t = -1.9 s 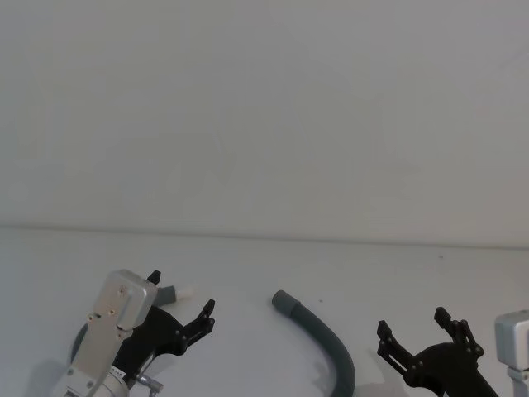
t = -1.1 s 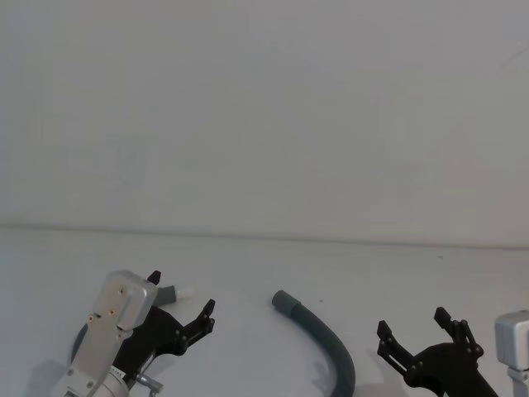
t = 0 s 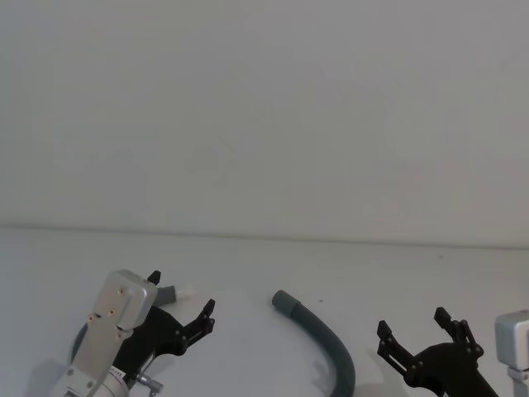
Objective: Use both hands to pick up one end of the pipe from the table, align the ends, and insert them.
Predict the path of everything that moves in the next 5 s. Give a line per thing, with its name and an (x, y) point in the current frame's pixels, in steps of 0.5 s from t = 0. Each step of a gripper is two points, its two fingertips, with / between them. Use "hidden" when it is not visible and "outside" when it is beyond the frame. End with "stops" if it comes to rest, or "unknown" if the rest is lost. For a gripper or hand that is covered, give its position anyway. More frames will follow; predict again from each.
robot's left gripper: (161, 273)/(213, 303) (164, 273)/(215, 302) (152, 280)/(204, 303) (120, 290)/(175, 308) (87, 297)/(143, 312) (68, 310)/(124, 320) (66, 319)/(120, 328) (67, 315)/(119, 327) (78, 299)/(127, 316) (78, 305)/(125, 322) (87, 298)/(130, 318)

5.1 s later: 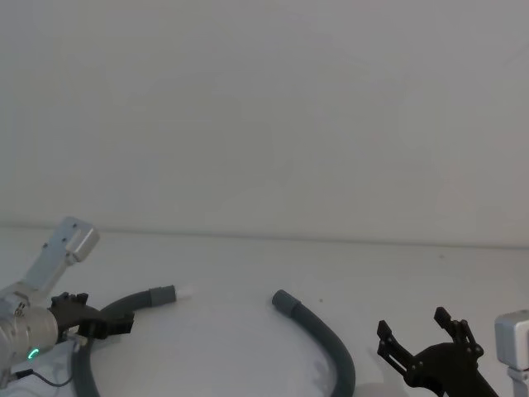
robot's left gripper: (88, 296)/(131, 316) (91, 299)/(134, 318) (90, 303)/(132, 320) (91, 301)/(131, 318) (101, 305)/(121, 313) (104, 306)/(117, 312) stops
robot's right gripper: (379, 324)/(435, 309) (379, 324)/(435, 309) (379, 324)/(435, 309) (379, 324)/(435, 309) (379, 324)/(435, 309) (379, 324)/(435, 309) (379, 324)/(435, 309) (371, 321)/(426, 303) (337, 317)/(388, 285) (314, 311)/(360, 276) (303, 315)/(348, 285)

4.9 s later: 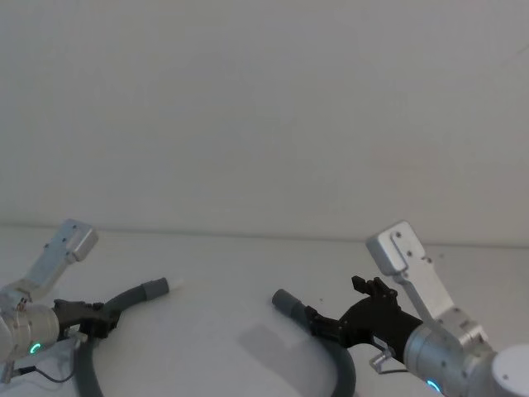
gray corrugated hose: (325, 339) (325, 339) (325, 339) (325, 339) (325, 339) (324, 339) (324, 339) (323, 338) (320, 337) (315, 334) (310, 333)
robot's right gripper: (306, 312)/(350, 282) (293, 326)/(338, 300) (290, 328)/(334, 303) (292, 333)/(335, 307) (294, 337)/(337, 315) (295, 338)/(338, 321) (303, 336)/(332, 325) (313, 333)/(325, 329) (313, 333)/(325, 329) (309, 331)/(319, 327) (299, 325)/(310, 319)

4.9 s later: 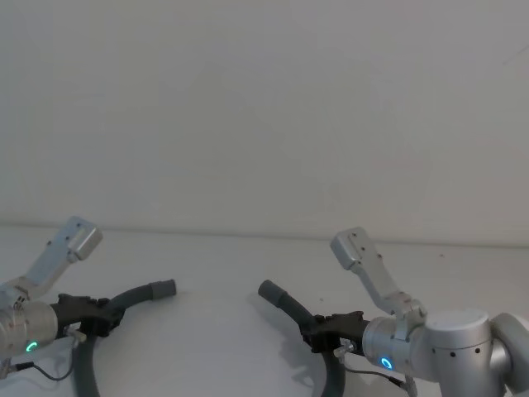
gray hose with white connector: (111, 319) (116, 317) (123, 319) (128, 325) (130, 329) (126, 332) (122, 332) (123, 335) (126, 340) (123, 341) (119, 343)
gray corrugated hose: (312, 332) (303, 333) (294, 339) (286, 345) (285, 346) (289, 345) (284, 348) (279, 352) (276, 356) (276, 360) (277, 362)
robot's left gripper: (110, 302)/(122, 309) (118, 298)/(129, 306) (131, 302)/(141, 310) (135, 312)/(144, 321) (135, 316)/(143, 325) (131, 320)/(139, 330) (125, 319)/(132, 329) (126, 321)/(133, 331) (132, 330)/(138, 341) (124, 330)/(131, 341) (119, 332)/(126, 342)
robot's right gripper: (301, 325)/(311, 320) (292, 327)/(302, 321) (284, 341)/(293, 333) (277, 350)/(285, 342) (279, 349)/(287, 342) (283, 348)/(291, 341) (280, 355)/(287, 347) (277, 360)/(284, 352) (275, 365)/(281, 356) (280, 372)/(286, 363) (282, 373)/(288, 364)

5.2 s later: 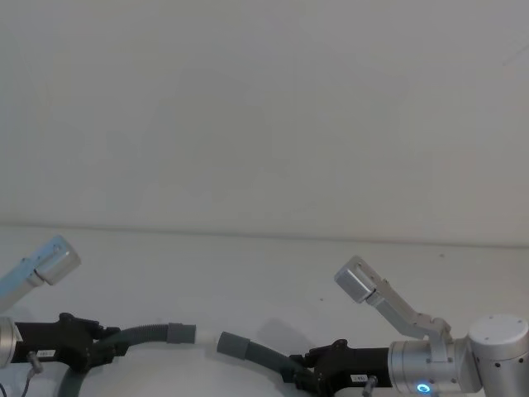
gray hose with white connector: (119, 344) (122, 345) (124, 346) (124, 348) (123, 352) (123, 356) stops
gray corrugated hose: (277, 362) (275, 361) (274, 360) (273, 361) (273, 363) (272, 365) (271, 369) (270, 373) stops
robot's left gripper: (120, 334)/(127, 345) (124, 337)/(130, 348) (126, 338)/(132, 349) (125, 339)/(130, 350) (120, 343)/(125, 355) (121, 350)/(126, 361) (120, 353)/(124, 364) (115, 350)/(119, 362) (113, 350)/(118, 361) (115, 348)/(120, 360) (118, 347)/(122, 359)
robot's right gripper: (281, 373)/(287, 364) (278, 372)/(284, 363) (275, 372)/(281, 363) (275, 373)/(281, 364) (277, 374)/(282, 365) (278, 376)/(283, 366) (280, 381)/(284, 371) (285, 388)/(289, 377) stops

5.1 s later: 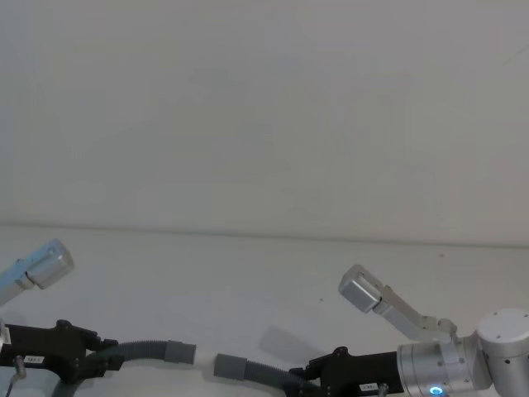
gray corrugated hose: (269, 375) (268, 373) (267, 371) (269, 369) (271, 367) (274, 365) (276, 364) (275, 364) (271, 366) (266, 367) (261, 369)
robot's right gripper: (284, 389)/(288, 379) (283, 387)/(287, 377) (281, 386)/(285, 376) (280, 383)/(284, 373) (280, 379)/(285, 369) (280, 375)/(285, 366) (282, 373)/(286, 364) (281, 373)/(285, 364) (277, 378)/(281, 368) (272, 380)/(275, 369) (268, 379)/(271, 368)

